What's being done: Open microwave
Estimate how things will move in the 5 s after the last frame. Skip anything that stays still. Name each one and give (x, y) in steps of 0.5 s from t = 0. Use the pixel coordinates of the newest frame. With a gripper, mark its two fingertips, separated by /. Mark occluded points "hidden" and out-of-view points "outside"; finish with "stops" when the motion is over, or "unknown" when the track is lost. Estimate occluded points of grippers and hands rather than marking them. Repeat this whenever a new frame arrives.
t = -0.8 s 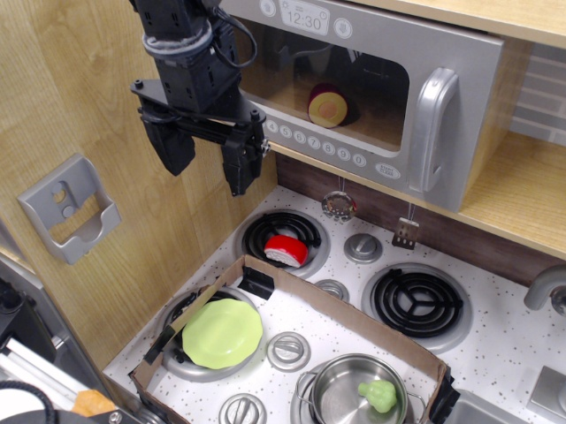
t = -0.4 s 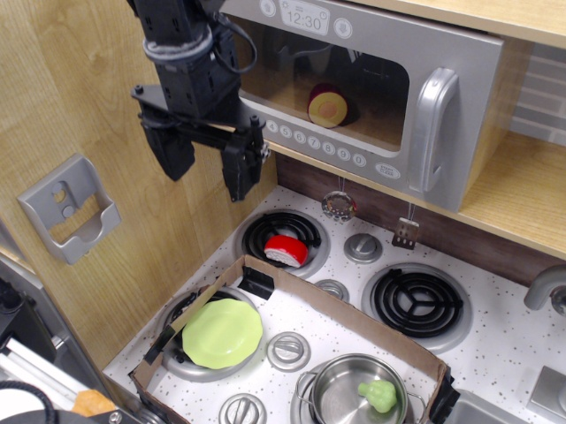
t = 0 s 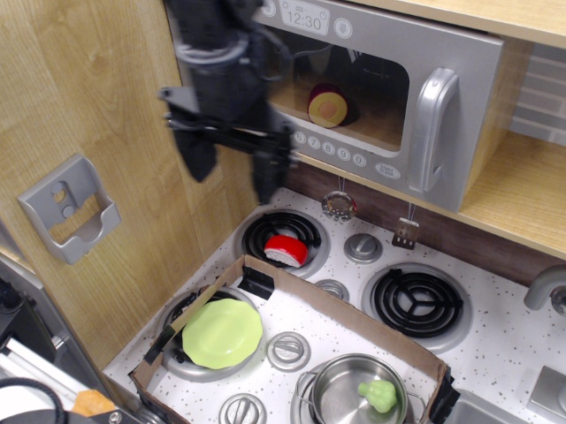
grey microwave door: (328, 90) (328, 90) (328, 90) (328, 90) (328, 90) (324, 94) (311, 107) (295, 121) stops
black robot gripper: (200, 180)/(265, 202) (271, 185)/(339, 208) (327, 184)/(397, 208) (363, 157)/(434, 180) (399, 147)/(455, 165) (392, 156)/(430, 169) (355, 184)/(390, 197) (268, 229)/(336, 247) (317, 280)/(406, 288) (408, 270)/(502, 277) (459, 221)/(548, 241)

